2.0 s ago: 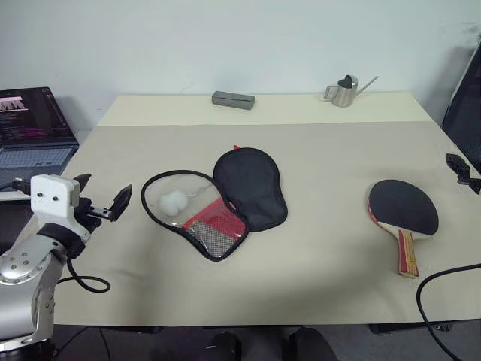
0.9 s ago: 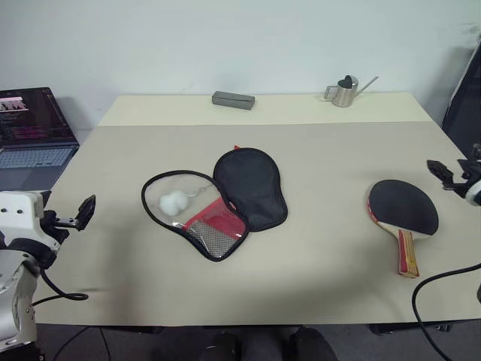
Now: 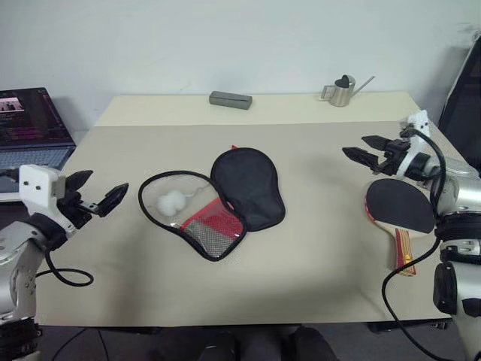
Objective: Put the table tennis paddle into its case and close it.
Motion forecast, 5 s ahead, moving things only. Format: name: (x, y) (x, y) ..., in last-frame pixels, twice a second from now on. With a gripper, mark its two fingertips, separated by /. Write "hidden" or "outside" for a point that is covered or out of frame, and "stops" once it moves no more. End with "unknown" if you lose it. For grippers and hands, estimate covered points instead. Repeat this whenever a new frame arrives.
table tennis paddle: (400, 214) (398, 214) (396, 212) (393, 210) stops
red and black paddle case: (216, 202) (214, 202) (212, 202) (210, 203) (209, 201) (215, 192) (230, 180) (250, 178) (254, 182) (257, 180) (257, 178)
white plush zipper charm: (171, 203) (169, 203) (167, 204) (164, 205) (163, 204) (173, 196) (190, 182) (210, 170) (213, 170) (216, 169) (217, 169)
left gripper: (129, 183)/(93, 171) (175, 179)/(150, 157) (179, 180)/(155, 159) (181, 181)/(157, 160) (182, 182)/(158, 162) (182, 182)/(158, 162) (183, 181)/(159, 161) (192, 180)/(171, 157) (200, 181)/(180, 159) stops
right gripper: (342, 148)/(362, 138) (300, 165)/(316, 152) (277, 191)/(292, 179) (263, 196)/(273, 188) (256, 194)/(261, 190) (264, 186)/(268, 183) (280, 178)/(282, 175) (294, 183)/(296, 180) (301, 187)/(303, 184) (305, 183)/(310, 178) (308, 177)/(315, 168)

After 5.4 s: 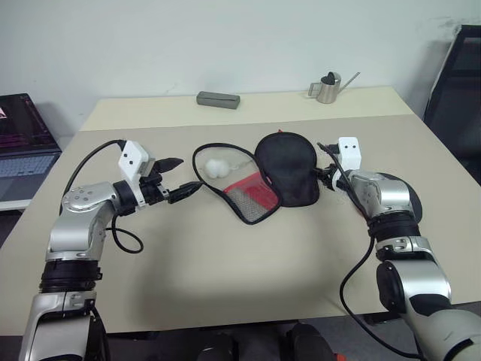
table tennis paddle: (389, 208) (392, 209) (394, 211) (394, 211) (394, 211) (394, 211) (393, 206) (391, 202) (374, 162) (330, 149) (304, 155)
left gripper: (203, 183)/(184, 160) (222, 180)/(205, 156) (245, 178)/(230, 153) (259, 189)/(249, 160) (273, 200)/(268, 167) (284, 209)/(283, 173) (273, 204)/(270, 168) (264, 199)/(260, 165) (241, 192)/(233, 161) (238, 191)/(228, 161) (236, 191)/(225, 161)
right gripper: (310, 171)/(319, 161) (336, 183)/(353, 166) (356, 208)/(374, 193) (363, 218)/(384, 205) (370, 228)/(394, 218) (377, 236)/(401, 229) (383, 232)/(400, 228) (386, 228)/(397, 225) (371, 193)/(383, 190) (331, 177)/(343, 174) (305, 179)/(315, 176)

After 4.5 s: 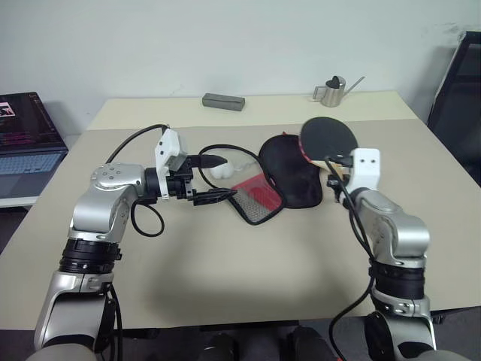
table tennis paddle: (330, 149) (304, 155) (290, 159) (287, 160) (287, 160) (287, 160) (294, 161) (294, 161) (294, 161) stops
red and black paddle case: (261, 177) (261, 177) (259, 177) (257, 177) (257, 177) (257, 177) (264, 177) (264, 176) (269, 173) (285, 163) (298, 165)
white plush zipper charm: (221, 168) (221, 168) (219, 168) (217, 168) (217, 168) (217, 168) (225, 168) (225, 168) (229, 167) (252, 165) (262, 165)
left gripper: (238, 191)/(228, 161) (236, 191)/(225, 161) (235, 191)/(224, 161) (234, 190)/(223, 160) (216, 183)/(198, 158) (190, 188)/(168, 168) (196, 190)/(174, 174) (213, 189)/(193, 173) (234, 183)/(216, 168) (268, 175)/(250, 160) (284, 172)/(266, 157)
right gripper: (331, 177)/(343, 174) (305, 179)/(315, 176) (292, 181)/(302, 178) (278, 176)/(304, 170) (286, 165)/(310, 150) (310, 166)/(334, 150) (313, 174)/(331, 151) (324, 177)/(336, 146) (324, 178)/(337, 147) (329, 183)/(344, 151) (333, 184)/(348, 152)

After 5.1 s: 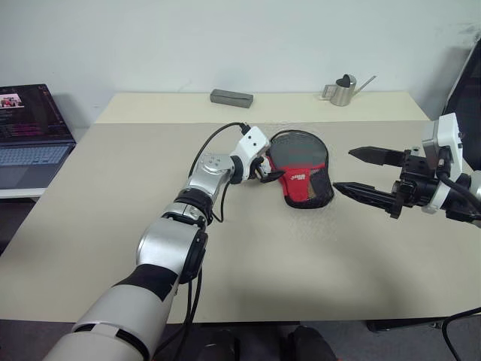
table tennis paddle: (298, 162) (294, 161) (294, 161) (294, 161) (292, 161) (288, 161) (284, 161) (285, 160) (286, 160) (284, 161) (285, 164)
red and black paddle case: (300, 167) (296, 166) (295, 166) (294, 166) (292, 166) (288, 166) (285, 166) (286, 166) (288, 164) (286, 165) (286, 170)
white plush zipper charm: (262, 165) (255, 167) (254, 167) (254, 167) (253, 167) (249, 167) stops
left gripper: (285, 172)/(267, 157) (267, 175)/(253, 156) (234, 178)/(221, 155) (232, 171)/(217, 147) (228, 172)/(211, 148) (226, 172)/(210, 148) (225, 174)/(209, 150) (224, 176)/(208, 153) (224, 179)/(208, 155) (218, 194)/(203, 169) (214, 212)/(202, 186)
right gripper: (333, 184)/(348, 152) (328, 182)/(344, 156) (322, 166)/(343, 150) (311, 163)/(331, 159) (303, 173)/(321, 170) (297, 175)/(314, 173) (293, 175)/(307, 174) (296, 174)/(304, 174) (299, 173)/(302, 173) (296, 174)/(299, 174) (297, 179)/(300, 178)

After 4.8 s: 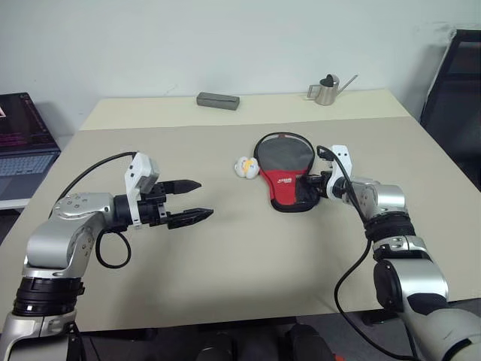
table tennis paddle: (286, 164) (285, 164) (289, 174) (292, 183) (293, 196) (294, 215) (294, 228) (291, 233) stops
red and black paddle case: (286, 170) (286, 171) (290, 182) (293, 192) (294, 206) (296, 226) (295, 240) (291, 246) stops
white plush zipper charm: (247, 167) (247, 167) (247, 170) (247, 172) (246, 174) (247, 181) (249, 187) (249, 190) (251, 191) stops
left gripper: (213, 211)/(201, 186) (215, 212)/(203, 185) (210, 230)/(203, 200) (209, 247)/(206, 213) (209, 254)/(210, 219) (207, 269)/(211, 230) (207, 282)/(214, 241) (208, 288)/(215, 245) (210, 288)/(216, 245) (219, 279)/(222, 238) (223, 250)/(216, 216)
right gripper: (297, 179)/(300, 178) (297, 180)/(300, 178) (300, 191)/(303, 189) (303, 201)/(306, 200) (305, 216)/(308, 214) (307, 238)/(309, 235) (305, 253)/(308, 250) (299, 259)/(302, 257) (303, 266)/(318, 261) (314, 240)/(338, 230) (301, 218)/(322, 201)

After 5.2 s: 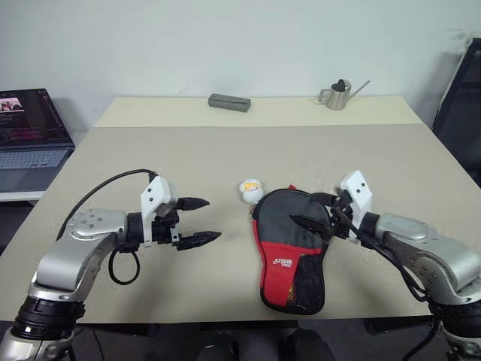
white plush zipper charm: (253, 191) (253, 191) (253, 191) (250, 192) (250, 192) (249, 192) (248, 191) (251, 191) (248, 185) (254, 177) (259, 168)
left gripper: (222, 233)/(210, 203) (203, 211)/(184, 186) (220, 196)/(203, 173) (253, 188)/(236, 171) (256, 190)/(239, 174) (258, 203)/(247, 187) (257, 202)/(250, 188) (252, 199)/(249, 195) (250, 193)/(247, 190) (255, 185)/(252, 181) (259, 176)/(256, 173)
right gripper: (289, 216)/(309, 196) (268, 222)/(283, 198) (272, 224)/(287, 202) (268, 222)/(283, 200) (268, 222)/(283, 200) (267, 221)/(282, 200) (266, 221)/(282, 200) (266, 221)/(282, 200) (267, 220)/(283, 200) (264, 220)/(282, 200) (262, 220)/(282, 200)

